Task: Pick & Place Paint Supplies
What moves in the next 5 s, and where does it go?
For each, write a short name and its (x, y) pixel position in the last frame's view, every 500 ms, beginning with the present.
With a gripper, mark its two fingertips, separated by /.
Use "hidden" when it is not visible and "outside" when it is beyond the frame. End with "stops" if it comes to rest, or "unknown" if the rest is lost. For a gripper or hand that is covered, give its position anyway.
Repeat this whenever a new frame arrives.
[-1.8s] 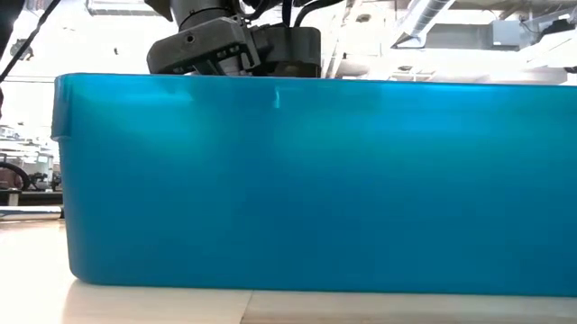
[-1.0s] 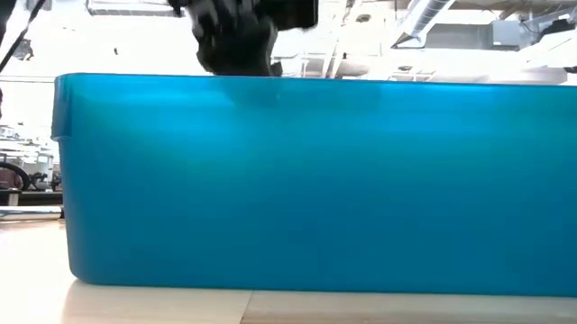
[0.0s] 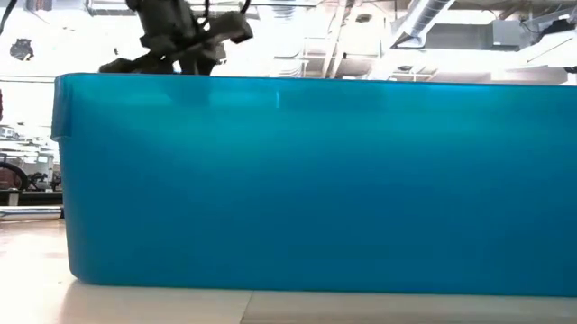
robot's left gripper: (199, 124)/(206, 121) (169, 173)/(183, 169) (168, 192)/(183, 188) (169, 217)/(185, 212) (163, 218)/(174, 214) (154, 220)/(155, 220) (168, 212)/(168, 212) (174, 197)/(174, 197) (174, 166)/(175, 166) (196, 119)/(196, 119) (245, 71)/(245, 71)

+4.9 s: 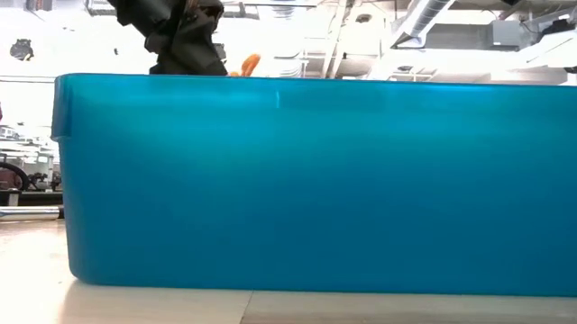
light orange-handled scissors: (240, 81) hidden hidden hidden hidden (326, 40) hidden hidden hidden hidden hidden
robot's left gripper: (233, 86)/(233, 86) (276, 16)/(276, 16) outside outside outside (304, 78)/(304, 78) (273, 152)/(273, 152) (265, 158)/(265, 158) (267, 180)/(267, 180) (265, 180)/(265, 180) (272, 187)/(272, 187)

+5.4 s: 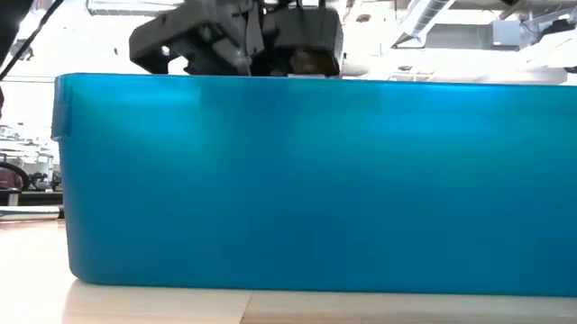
robot's left gripper: (264, 197)/(264, 197) (262, 200)/(262, 200) (261, 201)/(261, 201) (261, 201)/(261, 201) (263, 200)/(262, 200) (259, 201)/(258, 201) (262, 201)/(255, 201) (273, 163)/(262, 160) (311, 57)/(305, 43) outside outside
robot's right gripper: outside outside outside outside outside outside outside outside outside outside/(478, 4) (508, 37)/(509, 42)

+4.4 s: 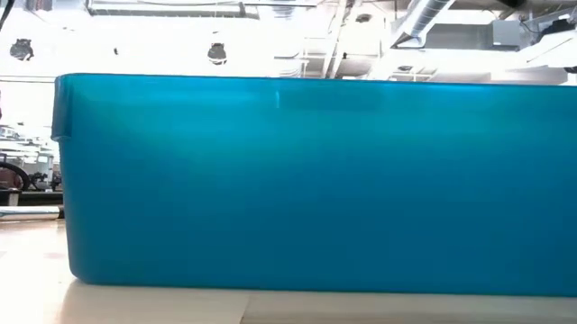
robot's right gripper: outside (505, 30)/(505, 35) (532, 82)/(535, 84) outside outside outside outside outside (564, 161)/(564, 161) (475, 26)/(475, 26) outside

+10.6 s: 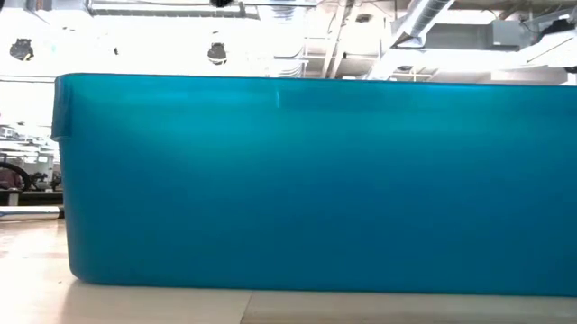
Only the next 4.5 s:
robot's left gripper: outside (283, 59)/(283, 59) (259, 108)/(259, 108) (253, 158)/(253, 158) (251, 171)/(251, 171) (246, 175)/(246, 175) (245, 175)/(245, 175) (255, 172)/(256, 171) (252, 174)/(253, 171) (264, 128)/(265, 122)

